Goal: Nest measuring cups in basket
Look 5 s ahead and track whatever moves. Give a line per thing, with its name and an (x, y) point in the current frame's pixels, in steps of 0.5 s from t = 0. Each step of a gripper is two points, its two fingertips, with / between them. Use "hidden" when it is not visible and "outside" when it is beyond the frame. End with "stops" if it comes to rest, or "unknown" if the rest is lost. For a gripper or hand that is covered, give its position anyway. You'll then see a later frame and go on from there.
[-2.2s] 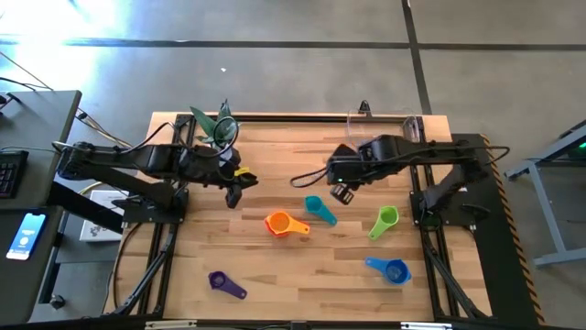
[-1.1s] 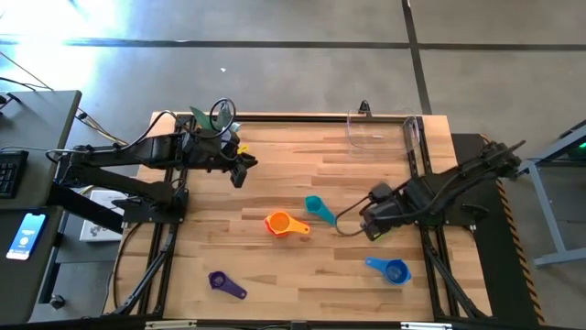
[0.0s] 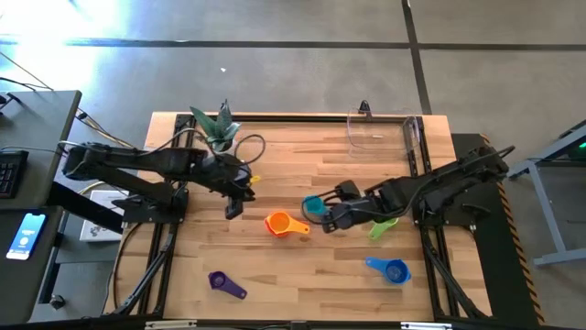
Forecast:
robot's left gripper: (255, 195)/(255, 199) (273, 204)/(273, 208) (278, 210)/(278, 214) (279, 210)/(279, 214) (279, 210)/(279, 214) (279, 211)/(279, 213) (281, 212)/(281, 214) stops
robot's right gripper: (326, 217)/(332, 214) (319, 206)/(325, 203) stops

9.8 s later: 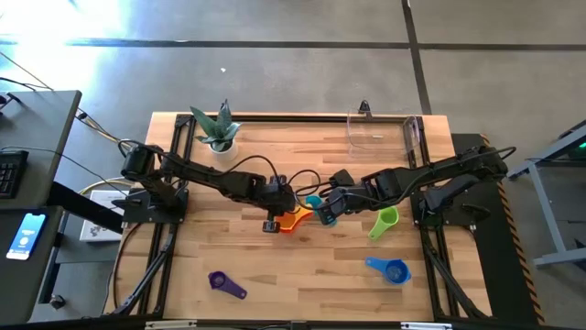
orange-yellow measuring cup: (292, 218) (293, 219) (292, 217) (292, 204) (291, 192) (291, 179) (287, 181) (286, 184) (285, 185) stops
robot's left gripper: (289, 208)/(289, 209) (289, 211)/(289, 212) (289, 210)/(289, 210) (289, 211)/(289, 211) (290, 204)/(290, 204) (286, 174)/(286, 174) (281, 176)/(281, 176) (280, 179)/(280, 179) (279, 178)/(280, 181) (278, 171)/(279, 173) (273, 173)/(274, 176)
robot's right gripper: (323, 206)/(329, 203) (323, 208)/(329, 205) (323, 208)/(329, 205) (323, 208)/(329, 205) (324, 208)/(329, 205) (324, 208)/(329, 205) (325, 208)/(331, 205) (326, 208)/(332, 205) (326, 208)/(332, 205) (340, 227)/(347, 226) (361, 264)/(368, 264)

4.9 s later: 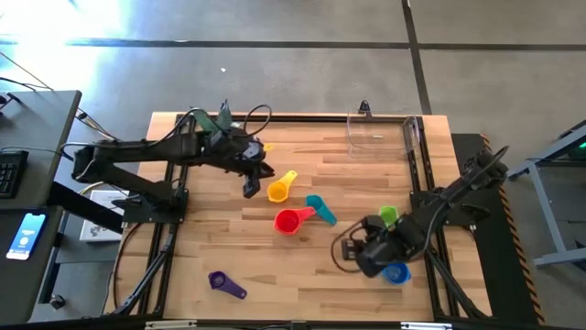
blue measuring cup: (390, 270) (390, 270) (390, 270) (390, 270) (389, 270) (388, 269) (375, 267) (349, 261) (319, 263) (313, 269) (313, 270)
robot's left gripper: (274, 171)/(274, 174) (270, 181)/(271, 184) (272, 185)/(272, 188) (275, 178)/(276, 181) (275, 177)/(276, 180) (274, 178)/(275, 180) (266, 189)/(267, 191) (266, 195)/(266, 198) stops
robot's right gripper: (356, 256)/(363, 256) (378, 281)/(386, 280) (399, 274)/(406, 272) (401, 269)/(408, 266) (401, 269)/(407, 265) (406, 268)/(406, 268) (390, 266)/(390, 266) (361, 261)/(361, 261) (331, 265)/(331, 265) (328, 270)/(328, 270) (324, 272)/(328, 271)

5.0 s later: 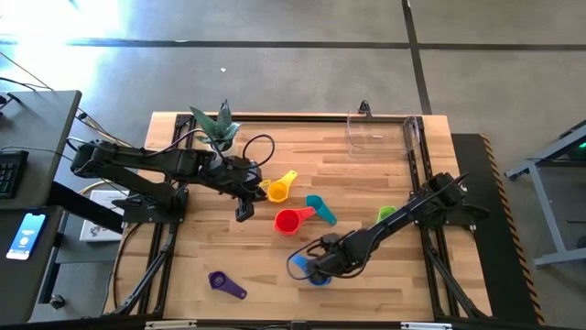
blue measuring cup: (313, 270) (313, 270) (313, 270) (313, 270) (313, 270) (314, 271) (316, 273) (313, 273) (291, 259) (285, 238) (292, 219)
robot's left gripper: (266, 195)/(266, 198) (266, 195)/(266, 198) (266, 195)/(266, 198) (266, 195)/(266, 198) (264, 196)/(265, 198) (264, 196)/(265, 198) (264, 196)/(265, 198) (264, 195)/(264, 198) (252, 193)/(252, 196) (242, 186)/(242, 189) (240, 185)/(240, 188)
robot's right gripper: (324, 272)/(328, 271) (329, 265)/(334, 263) (319, 256)/(320, 251) (317, 262)/(317, 257) (316, 268)/(315, 262) (319, 267)/(319, 262) (319, 267)/(319, 264) (319, 267)/(319, 267) (298, 261)/(298, 261) (293, 238)/(293, 238) (298, 224)/(298, 224)

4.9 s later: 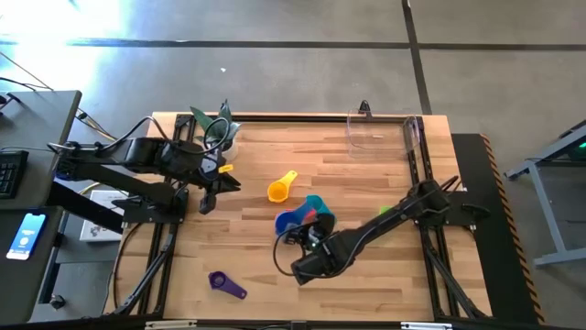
robot's right gripper: (298, 225)/(298, 225) (299, 221)/(299, 221) (298, 221)/(298, 221) (298, 224)/(298, 224) (297, 224)/(297, 224) (294, 224)/(298, 226) (297, 209)/(302, 210) (295, 197)/(300, 194) (296, 200)/(300, 197) (297, 206)/(300, 203) (299, 215)/(303, 211)

